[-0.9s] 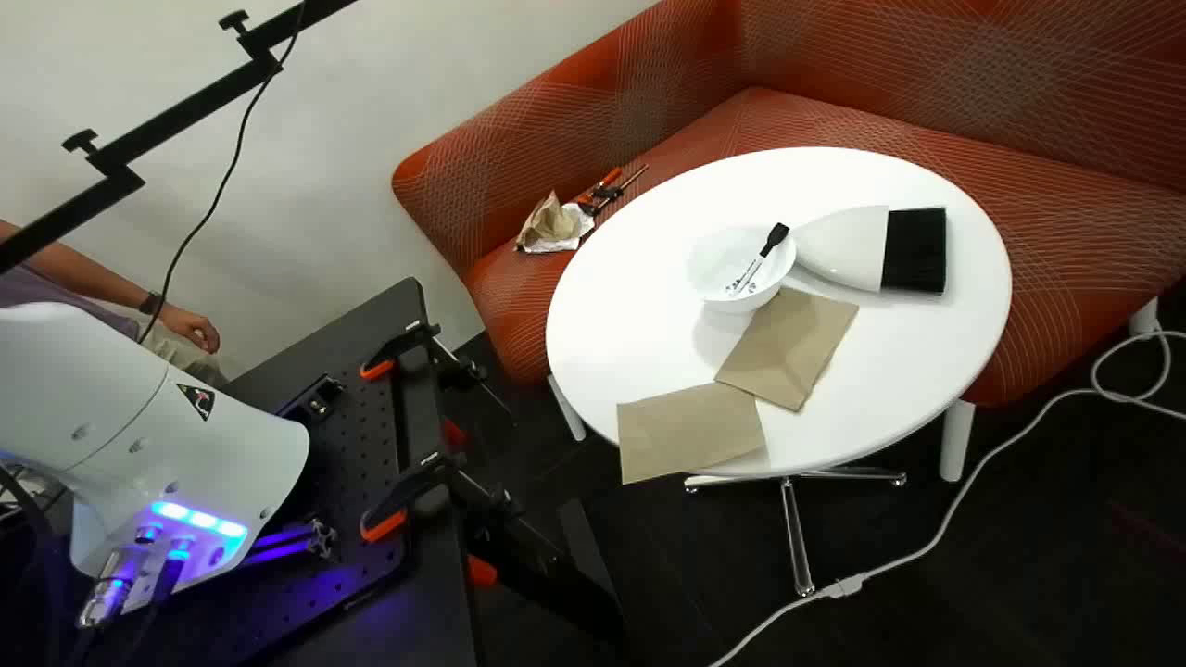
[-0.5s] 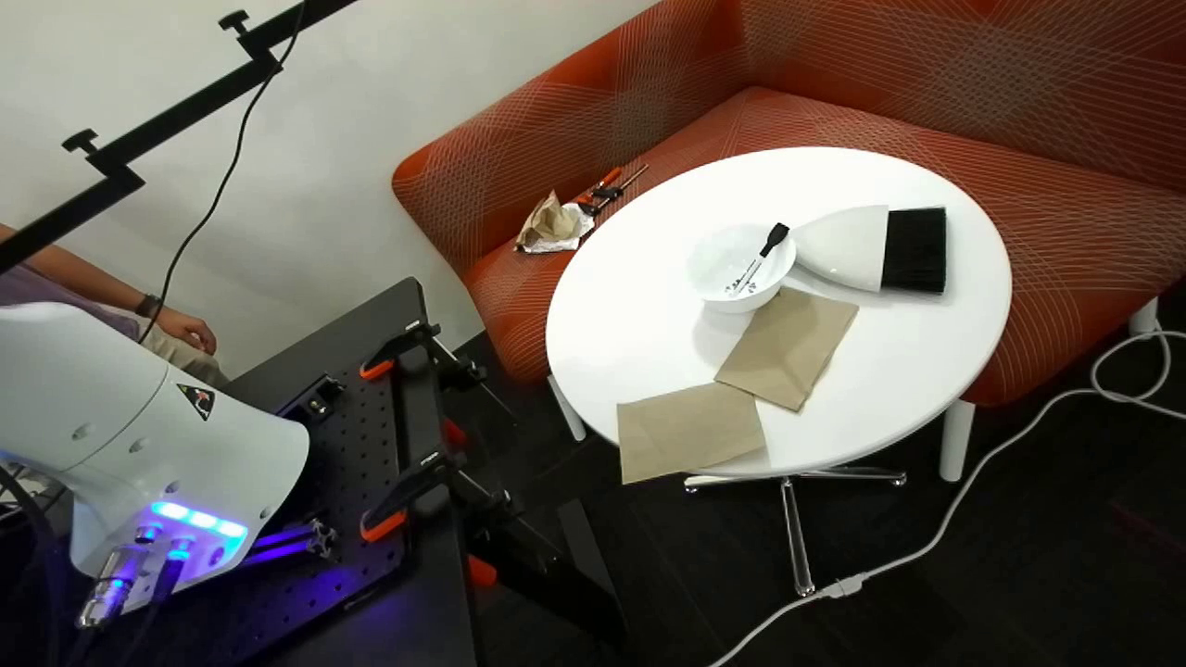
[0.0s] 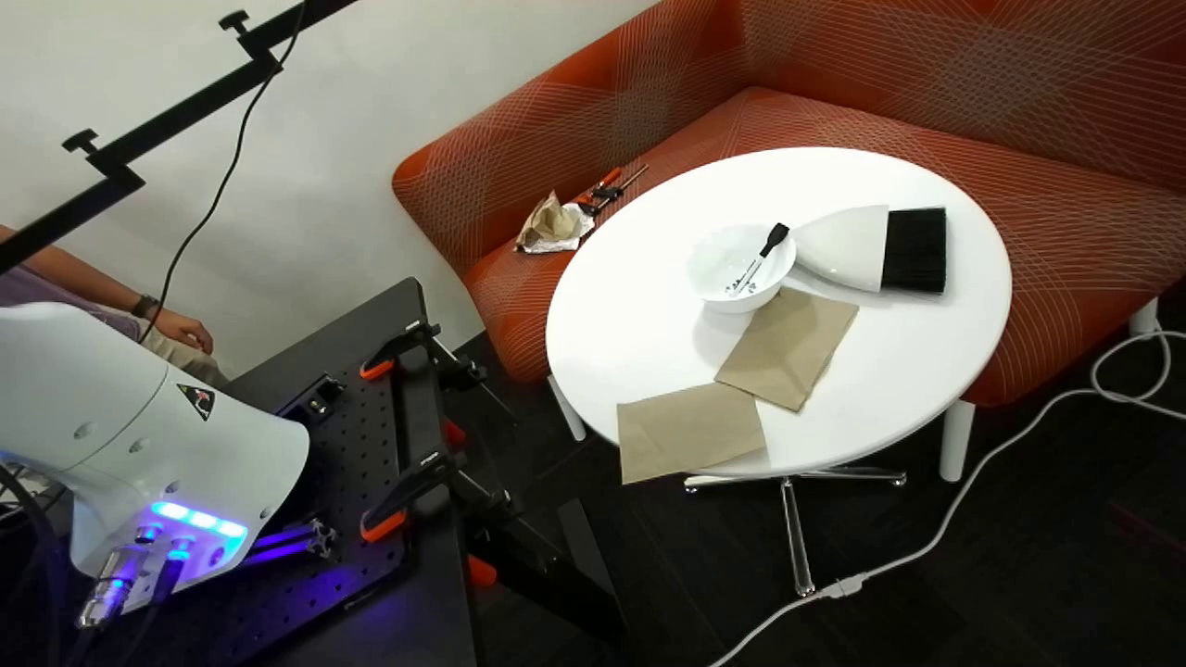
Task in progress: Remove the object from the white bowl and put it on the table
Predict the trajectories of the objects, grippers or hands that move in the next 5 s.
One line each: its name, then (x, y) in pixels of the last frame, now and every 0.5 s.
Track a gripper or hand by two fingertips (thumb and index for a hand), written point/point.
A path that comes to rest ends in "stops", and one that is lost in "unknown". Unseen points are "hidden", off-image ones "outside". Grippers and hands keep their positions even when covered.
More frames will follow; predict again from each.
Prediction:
gripper: outside outside (637, 53)/(596, 49) (629, 69)/(589, 64) (640, 92)/(599, 83) (670, 175)/(629, 150) (696, 208)/(653, 181) (721, 229)/(680, 201) (738, 252)/(704, 228) (749, 272)/(716, 247) (762, 275)/(728, 251)

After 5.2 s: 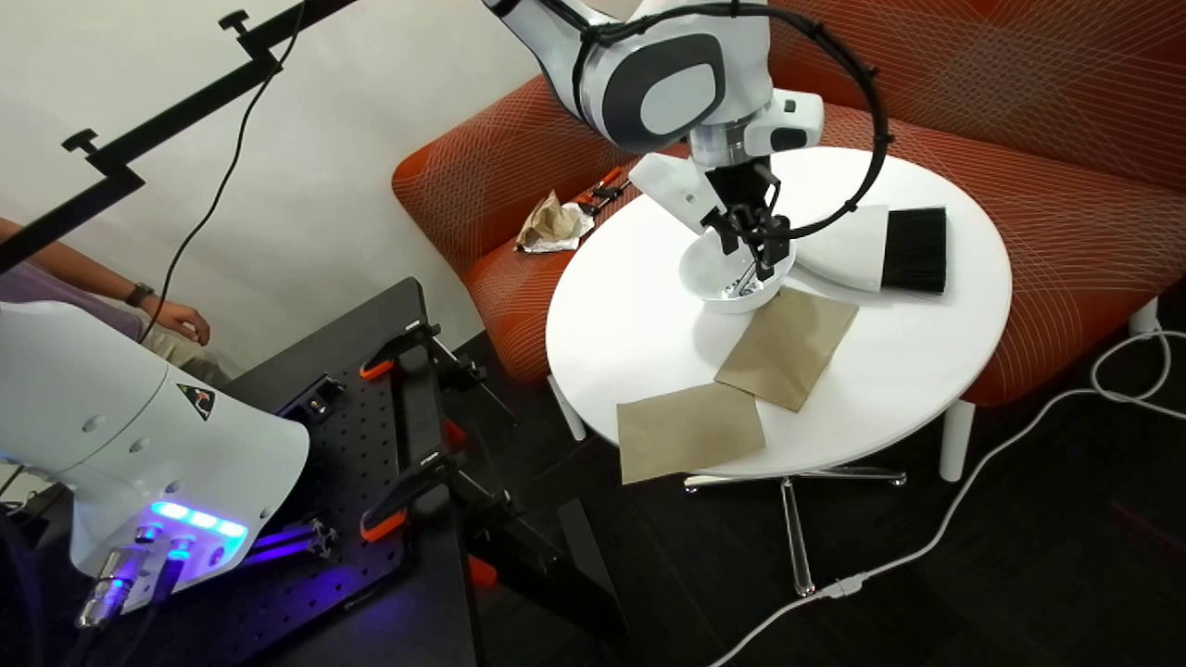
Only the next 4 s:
black and white marker: (758, 261) (751, 261) (727, 212) (701, 158) (684, 142) (678, 167) (681, 202) (693, 232) (693, 232)
hand on the left: outside outside outside (44, 267)/(83, 261) (71, 272)/(112, 269) (93, 281)/(135, 277) stops
gripper: (766, 276)/(733, 252) (757, 273)/(748, 267) (756, 230)/(750, 227) (715, 148)/(708, 147) (689, 138)/(683, 138) (685, 177)/(678, 178) (683, 202)/(674, 203) (701, 198)/(663, 200) (709, 190)/(659, 194)

